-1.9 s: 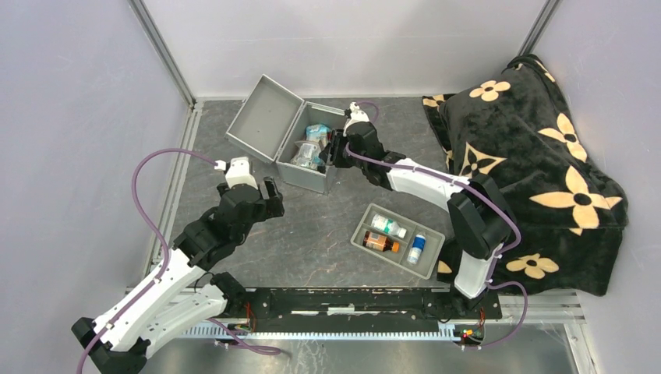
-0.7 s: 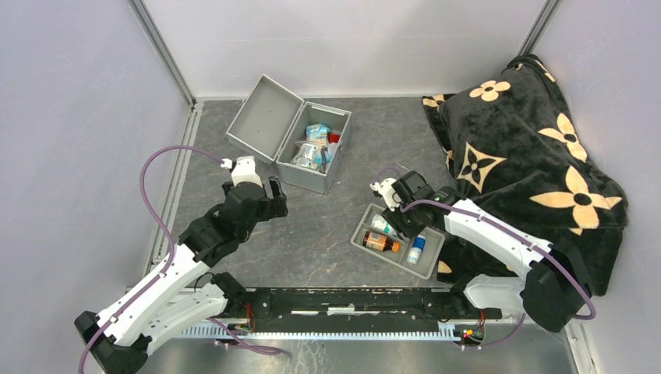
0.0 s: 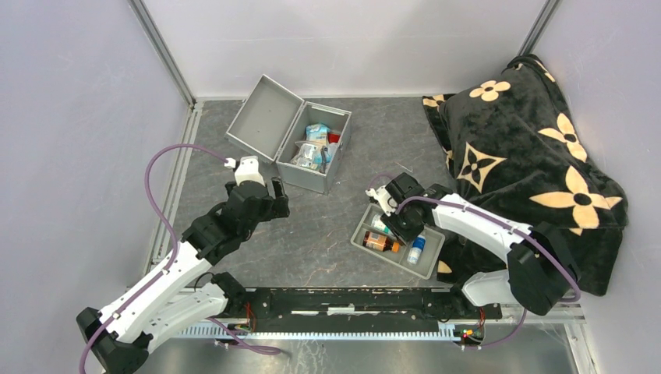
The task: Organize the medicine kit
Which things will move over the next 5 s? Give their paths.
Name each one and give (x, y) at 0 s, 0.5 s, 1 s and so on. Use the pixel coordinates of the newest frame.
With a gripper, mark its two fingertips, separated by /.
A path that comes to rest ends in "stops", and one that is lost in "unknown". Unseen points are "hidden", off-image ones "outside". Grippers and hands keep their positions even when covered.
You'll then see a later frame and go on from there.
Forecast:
grey metal medicine case: (292, 134) (292, 134) (292, 134) (292, 134) (292, 134) (294, 134) (298, 134) (306, 135) (320, 143) (329, 148) (329, 149)
grey divided tray: (398, 241) (398, 241) (394, 239) (390, 237) (390, 237) (390, 238) (392, 238) (394, 220) (392, 187) (371, 154) (353, 136)
brown bottle with orange cap: (381, 243) (379, 243) (375, 230) (372, 227) (371, 228) (372, 229) (373, 229) (377, 210) (377, 177) (356, 145) (338, 127)
white bottle with green label: (388, 226) (387, 226) (390, 220) (387, 216) (386, 217) (387, 218) (388, 217) (393, 200) hidden hidden hidden
white bottle with blue label: (416, 249) (415, 250) (405, 251) (401, 250) (402, 252) (403, 253) (404, 253) (405, 238) (402, 208) (381, 179) (359, 163)
robot's left gripper: (257, 200)/(286, 197) (258, 200)/(286, 197) (257, 200)/(286, 198) (237, 166)/(268, 157) (211, 137)/(241, 132) (221, 126)/(245, 127) (229, 128)/(239, 129) (245, 135)/(249, 135) (266, 152)/(269, 152) (269, 159)/(285, 161) (259, 163)/(280, 163)
robot's right gripper: (400, 243)/(404, 239) (398, 245)/(400, 243) (393, 239)/(393, 239) (388, 236)/(388, 236) (387, 237)/(387, 237) (388, 240)/(388, 240) (388, 242)/(388, 242) (392, 225)/(392, 225) (397, 190)/(397, 190) (373, 153)/(373, 153) (355, 137)/(355, 137)

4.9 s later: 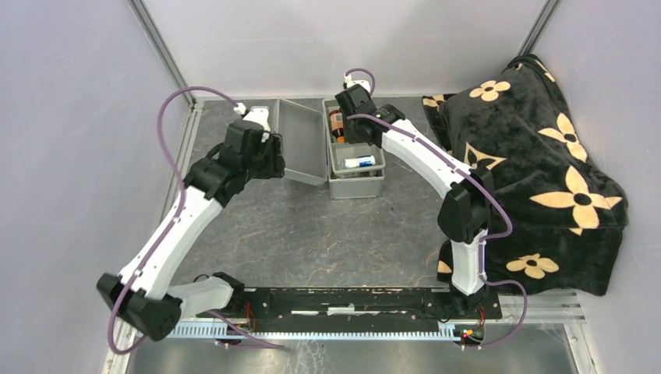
brown bottle with orange cap: (338, 126) (341, 132) (342, 138) (344, 138) (346, 139) (346, 139) (346, 139) (345, 140) (344, 140) hidden hidden
robot's left gripper: (264, 163)/(284, 163) (258, 170)/(280, 170) (259, 172)/(281, 171) (260, 173)/(282, 173) (259, 174)/(285, 173) (258, 169)/(288, 166) (254, 155)/(277, 145) (271, 158)/(290, 147) (279, 163)/(296, 152) (293, 150)/(312, 142) (321, 149)/(340, 147)
robot's right gripper: (355, 135)/(355, 135) (354, 142)/(354, 142) (353, 148)/(353, 148) (357, 149)/(357, 149) (357, 149)/(359, 149) (350, 137)/(362, 135) (399, 137)/(407, 136) (392, 161)/(392, 162) (383, 169)/(383, 169) (376, 175)/(376, 175) (372, 182)/(372, 182)

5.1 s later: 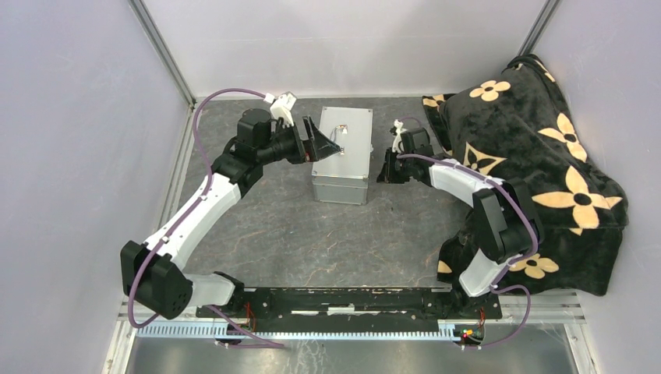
grey metal medicine case: (343, 155) (342, 155) (338, 157) (337, 157) (333, 168) (317, 179) (313, 183) stops
robot's left gripper: (319, 150)/(339, 148) (314, 146)/(338, 145) (306, 142)/(332, 143) (307, 145)/(333, 147) (305, 156)/(329, 158) (278, 172)/(305, 174) (279, 161)/(308, 165) (305, 170)/(330, 178) (305, 172)/(328, 180) stops
robot's right gripper: (379, 180)/(379, 180) (392, 169)/(392, 169) (370, 180)/(370, 180) (372, 184)/(372, 184) (364, 187)/(364, 187) (339, 201)/(340, 201) (379, 194)/(383, 193) (372, 195)/(386, 196) (360, 190)/(367, 197) (349, 183)/(351, 192) (350, 187)/(351, 195)

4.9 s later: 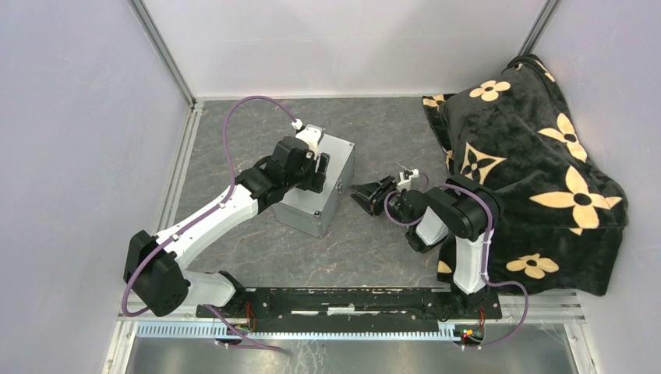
grey metal medicine case: (314, 184) (312, 185) (309, 183) (304, 181) stops
robot's left gripper: (302, 170)/(324, 177) (299, 169)/(322, 176) (282, 165)/(309, 171) (270, 170)/(300, 176) (271, 169)/(300, 174) (273, 169)/(300, 173) stops
robot's right gripper: (350, 186)/(351, 194) (347, 187)/(349, 197) (344, 188)/(346, 198) (334, 178)/(335, 187) (337, 187)/(339, 197) (331, 183)/(333, 194) (330, 183)/(331, 191) (331, 193)/(332, 195) (326, 190)/(326, 190) stops

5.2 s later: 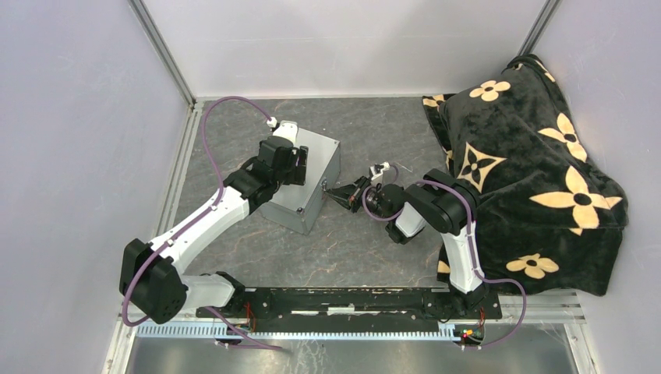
grey metal medicine case: (299, 180) (299, 180) (299, 180) (299, 180) (299, 180) (299, 180) (299, 180) (300, 180) (304, 180) (327, 182) (337, 183)
robot's left gripper: (278, 166)/(302, 170) (279, 166)/(303, 170) (280, 165)/(304, 169) (281, 165)/(304, 169) (281, 165)/(304, 169) (281, 165)/(303, 168) (257, 176)/(285, 173) (257, 212)/(281, 200) (263, 208)/(287, 196) (281, 183)/(306, 175) (286, 162)/(313, 158)
robot's right gripper: (325, 192)/(325, 192) (326, 192)/(326, 192) (328, 190)/(328, 190) (328, 190)/(328, 190) (331, 190)/(331, 190) (345, 190)/(345, 190) (345, 159)/(355, 156) (332, 138)/(343, 134) (340, 139)/(342, 138) (369, 166)/(373, 164) (385, 185)/(399, 178)

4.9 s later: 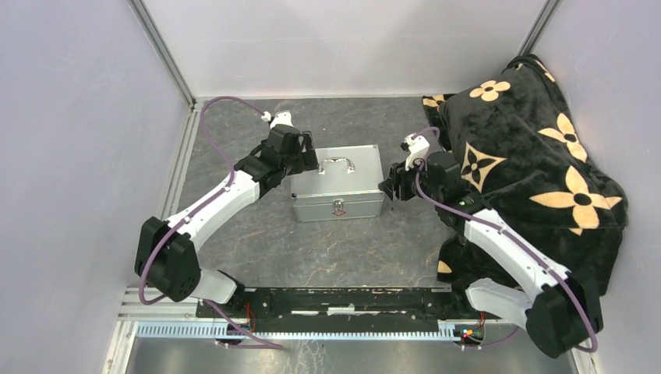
robot's left gripper: (289, 163)/(314, 158) (283, 153)/(311, 154) (297, 165)/(322, 170) (297, 167)/(322, 172) (299, 164)/(323, 170) stops
robot's right gripper: (380, 184)/(392, 178) (394, 194)/(415, 184) (368, 239)/(378, 221) (361, 243)/(369, 222) (352, 232)/(359, 211) (345, 228)/(351, 208) (340, 225)/(345, 207) stops

